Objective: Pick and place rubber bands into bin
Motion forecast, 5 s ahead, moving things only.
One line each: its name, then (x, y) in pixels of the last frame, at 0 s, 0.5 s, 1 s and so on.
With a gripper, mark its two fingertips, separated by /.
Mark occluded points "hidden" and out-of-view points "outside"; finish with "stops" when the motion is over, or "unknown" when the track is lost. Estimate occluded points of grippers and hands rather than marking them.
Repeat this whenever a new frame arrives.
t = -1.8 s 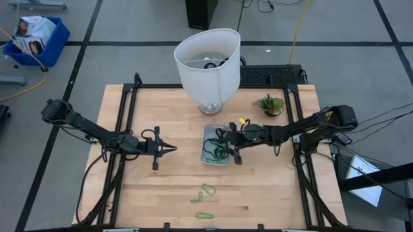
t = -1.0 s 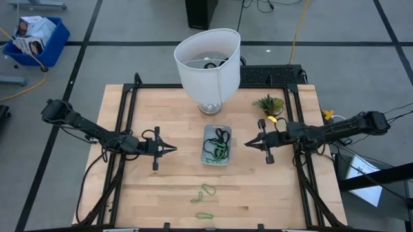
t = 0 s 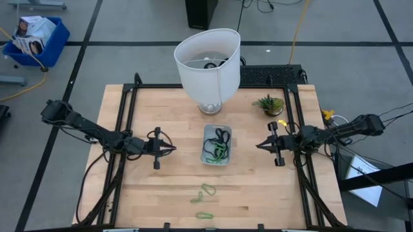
green rubber band: (208, 189) (208, 189) (208, 189) (208, 189) (205, 191) (200, 189) (195, 165) (190, 142) (205, 138) (216, 145) (218, 148)
robot's left gripper: (176, 148)/(176, 149) (189, 170)/(189, 171) (206, 186)/(204, 190) (208, 183)/(205, 191) (205, 190)/(204, 190) (205, 183)/(205, 183) (187, 159)/(187, 159) (184, 137)/(184, 137) (204, 140)/(204, 140) (219, 149)/(219, 149) (219, 149)/(219, 153)

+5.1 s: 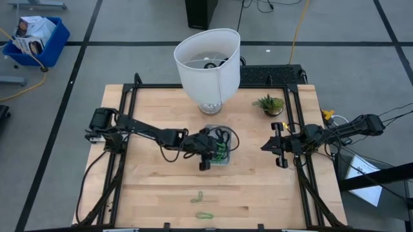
green rubber band: (197, 198) (197, 198) (197, 198) (197, 198) (197, 198) (199, 198) (200, 198) (194, 187) (182, 163) (176, 150) (186, 147)
robot's left gripper: (219, 148)/(219, 154) (220, 154)/(218, 166) (208, 184)/(208, 184) (198, 200)/(197, 201) (196, 196)/(196, 203) (194, 191)/(193, 202) (194, 195)/(193, 199) (196, 188)/(196, 189) (182, 160)/(182, 160) (175, 155)/(175, 155) (186, 142)/(186, 142)

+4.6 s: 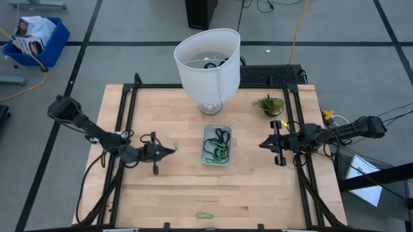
green rubber band: (176, 148) (189, 147) (202, 147) (215, 146) (216, 147) stops
robot's left gripper: (175, 152)/(175, 152) (191, 141)/(191, 141) (215, 150)/(215, 150) (217, 150)/(217, 154) (215, 162)/(213, 168) (201, 183)/(201, 183) (186, 172)/(186, 172) (180, 172)/(180, 173) (181, 171)/(181, 172) stops
robot's right gripper: (259, 147)/(259, 147) (260, 147)/(260, 147) (260, 147)/(260, 147) (260, 147)/(260, 147) (259, 147)/(259, 147) (258, 148)/(258, 148) (240, 165)/(240, 165) (220, 200)/(218, 196) (209, 213)/(205, 206) (200, 214)/(196, 208) (200, 216)/(196, 210)

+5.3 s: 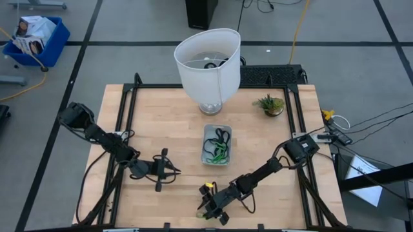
green rubber band: (205, 215) (205, 215) (205, 205) (206, 195) (208, 184) (216, 165) (223, 146) stops
robot's left gripper: (181, 172)/(181, 174) (181, 172)/(181, 174) (181, 172)/(181, 174) (180, 172)/(180, 174) (179, 175)/(179, 177) (177, 176)/(176, 178) (179, 172)/(179, 174) (179, 172)/(179, 174) (178, 174)/(177, 177) (177, 169)/(177, 171) (181, 156)/(181, 156)
robot's right gripper: (201, 215)/(198, 209) (203, 219)/(200, 213) (201, 217)/(201, 217) (199, 200)/(199, 200) (206, 185)/(206, 185) (234, 158)/(234, 158) (221, 144)/(221, 144) (216, 142)/(216, 140) (218, 145)/(218, 137) (248, 134)/(248, 134) (260, 135)/(260, 135)

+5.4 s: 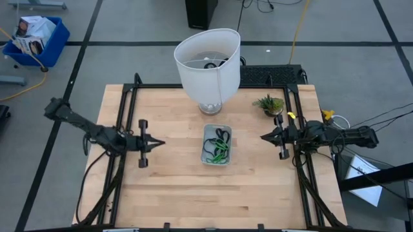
robot's left gripper: (166, 143)/(166, 144) (159, 141)/(159, 141) (159, 139)/(159, 139) (161, 145)/(161, 145) stops

